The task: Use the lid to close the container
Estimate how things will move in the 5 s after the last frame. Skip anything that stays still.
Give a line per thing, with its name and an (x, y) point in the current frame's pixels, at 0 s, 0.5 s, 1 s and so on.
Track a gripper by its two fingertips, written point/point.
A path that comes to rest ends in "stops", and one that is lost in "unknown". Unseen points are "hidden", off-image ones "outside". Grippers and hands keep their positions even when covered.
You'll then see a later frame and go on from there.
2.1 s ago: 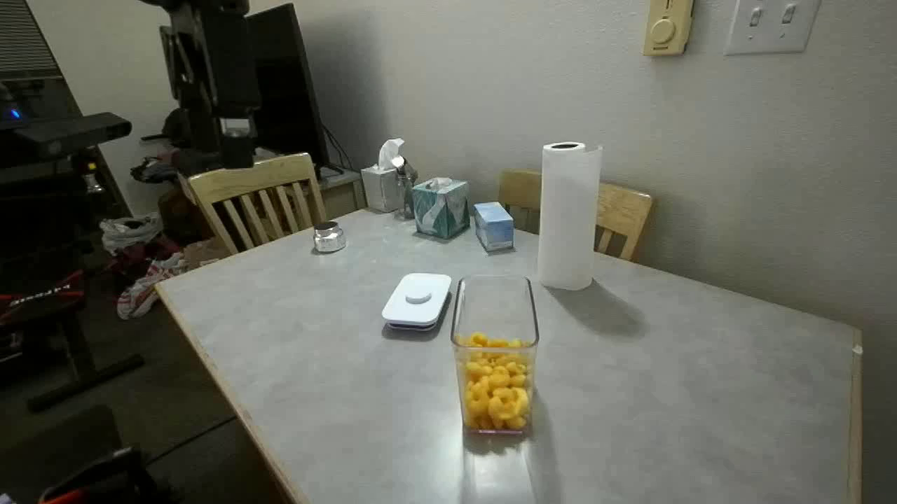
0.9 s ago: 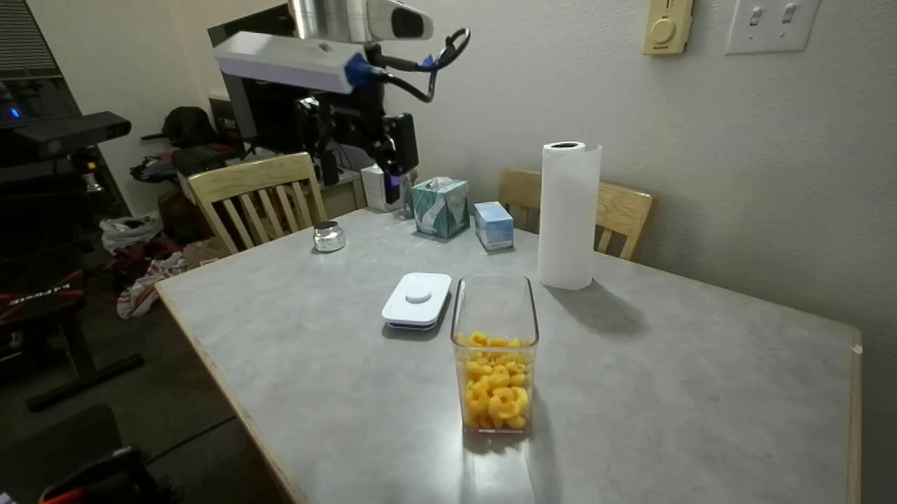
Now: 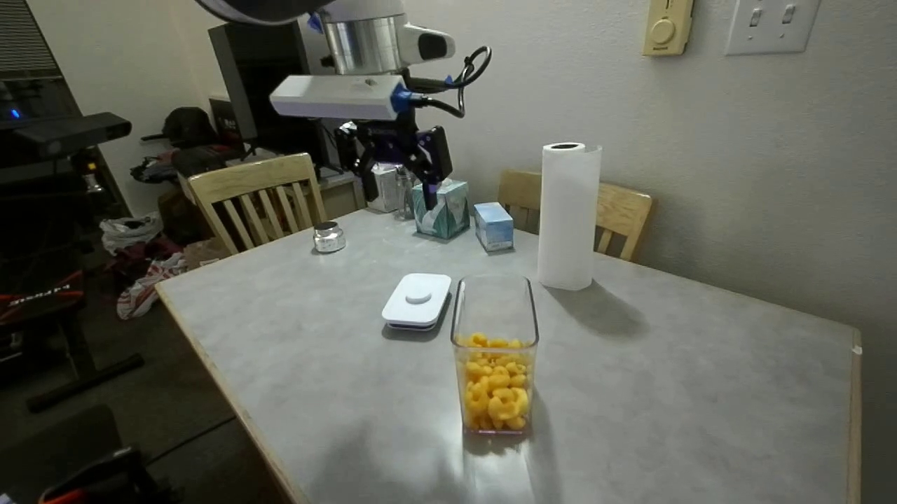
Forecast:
white lid with button: (416, 301) (416, 301) (416, 301) (416, 301) (416, 301) (416, 301) (415, 301) (413, 300) (411, 267) (411, 227) (413, 223)
gripper: (430, 205)/(375, 199) (449, 218)/(399, 221) (458, 244)/(411, 246) (447, 259)/(402, 258) (444, 266)/(399, 264) (430, 291)/(386, 287) (433, 294)/(392, 291) (425, 296)/(400, 295) (423, 268)/(398, 268) (426, 221)/(398, 223) (435, 214)/(401, 214)

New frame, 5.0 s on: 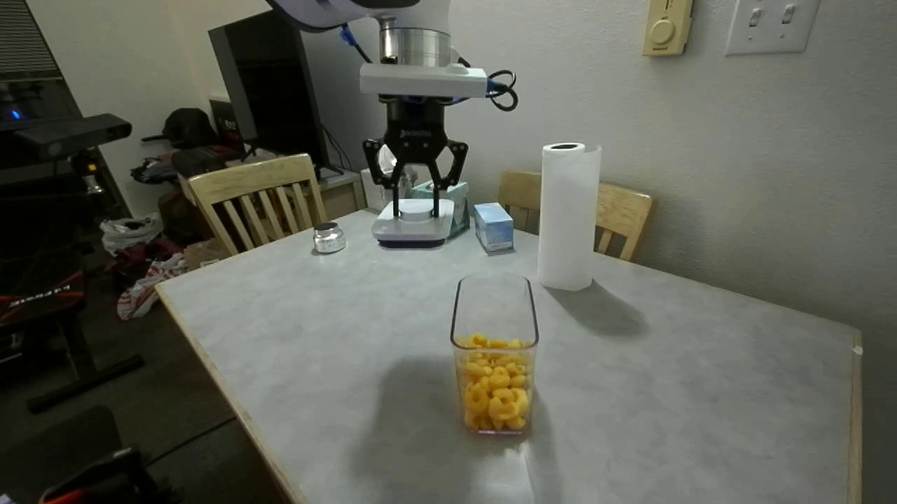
white lid with button: (413, 223) (426, 265) (462, 288) (502, 287) (505, 284) (498, 286) (486, 292) (482, 297) (472, 309) (462, 322) (451, 322)
clear container of yellow snacks: (495, 357) (495, 357) (495, 357) (497, 357) (500, 356) (498, 356) (489, 357) (484, 359) (475, 368) (465, 378) (453, 377)
gripper: (435, 214)/(401, 214) (445, 264)/(403, 261) (496, 277)/(454, 279) (523, 278)/(486, 285) (524, 275)/(487, 283) (515, 280)/(478, 286) (504, 284)/(467, 290) (502, 289)/(464, 295) (489, 301)/(449, 306) (484, 317)/(441, 321) (469, 310)/(428, 314)

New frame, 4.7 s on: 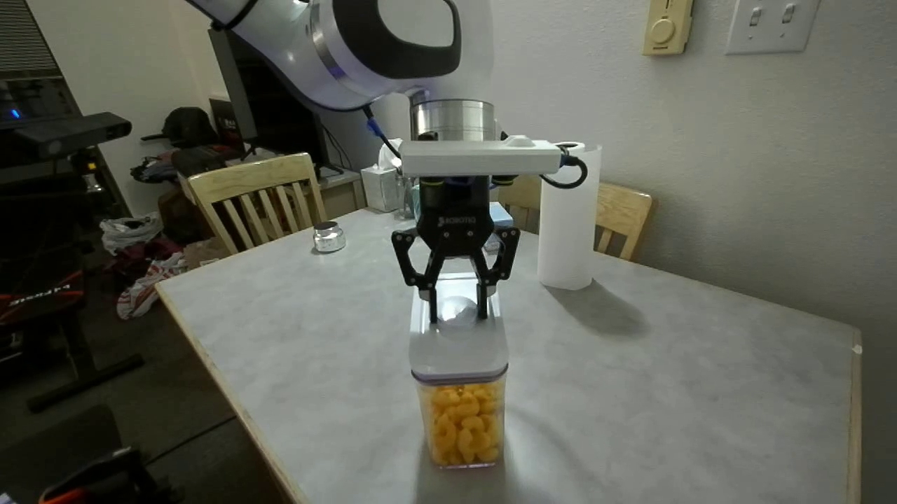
white lid with button: (458, 326) (445, 319) (443, 316) (431, 307) (423, 295) (420, 284) stops
clear container of yellow snacks: (461, 381) (445, 373) (441, 371) (432, 357) (426, 343) (424, 330) stops
gripper: (480, 317)/(437, 322) (459, 311)/(420, 314) (464, 308)/(426, 310) (455, 303)/(417, 303) (437, 279)/(404, 279) (443, 260)/(397, 261) (442, 239)/(406, 244) (427, 250)/(415, 249) (422, 256)/(422, 256) (426, 247)/(426, 247) (425, 261)/(425, 261)

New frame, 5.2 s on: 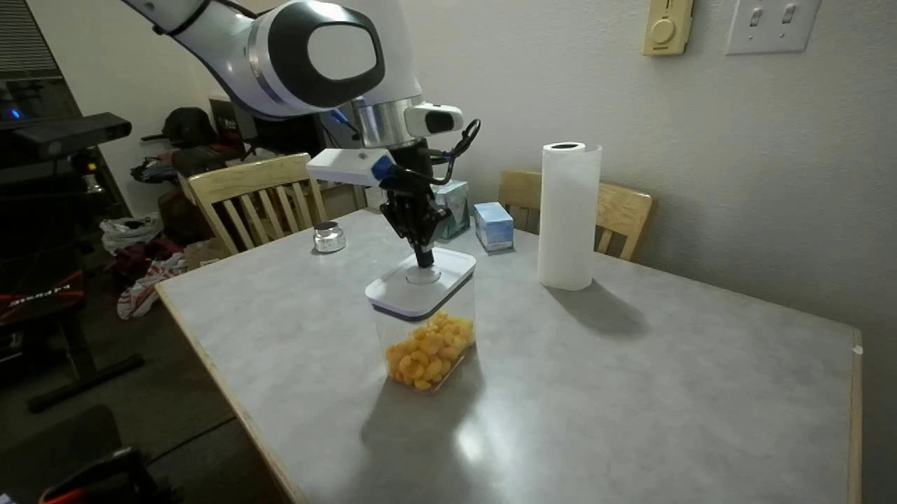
gripper: (427, 264)/(426, 264) (427, 274)/(426, 273) (429, 271)/(428, 271) (446, 253)/(425, 244) (451, 240)/(429, 232) (425, 247)/(424, 247) (399, 260)/(399, 260) (403, 270)/(403, 270) (425, 273)/(425, 273) (437, 281)/(437, 280) (438, 280)/(437, 280)

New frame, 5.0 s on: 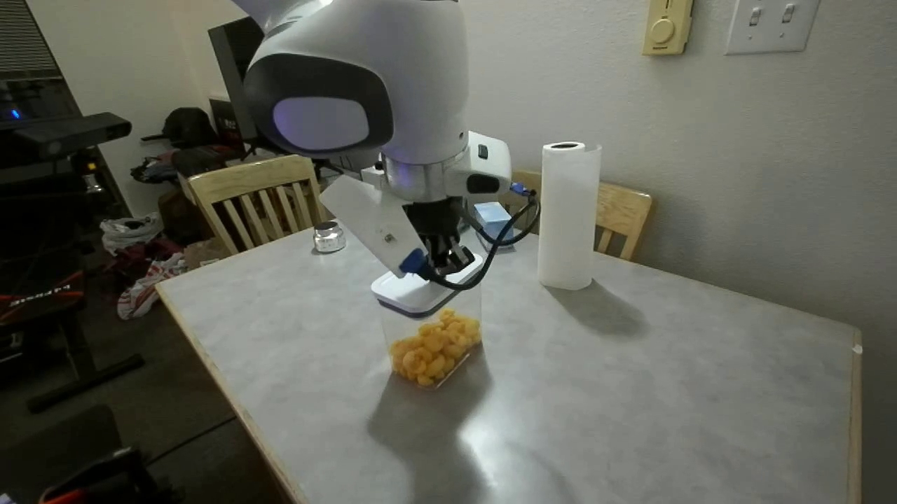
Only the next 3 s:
gripper: (438, 280)/(437, 280) (439, 279)/(439, 278) (452, 242)/(451, 242) (456, 226)/(454, 225) (451, 222)/(423, 216) (431, 224)/(387, 210) (420, 227)/(378, 211)

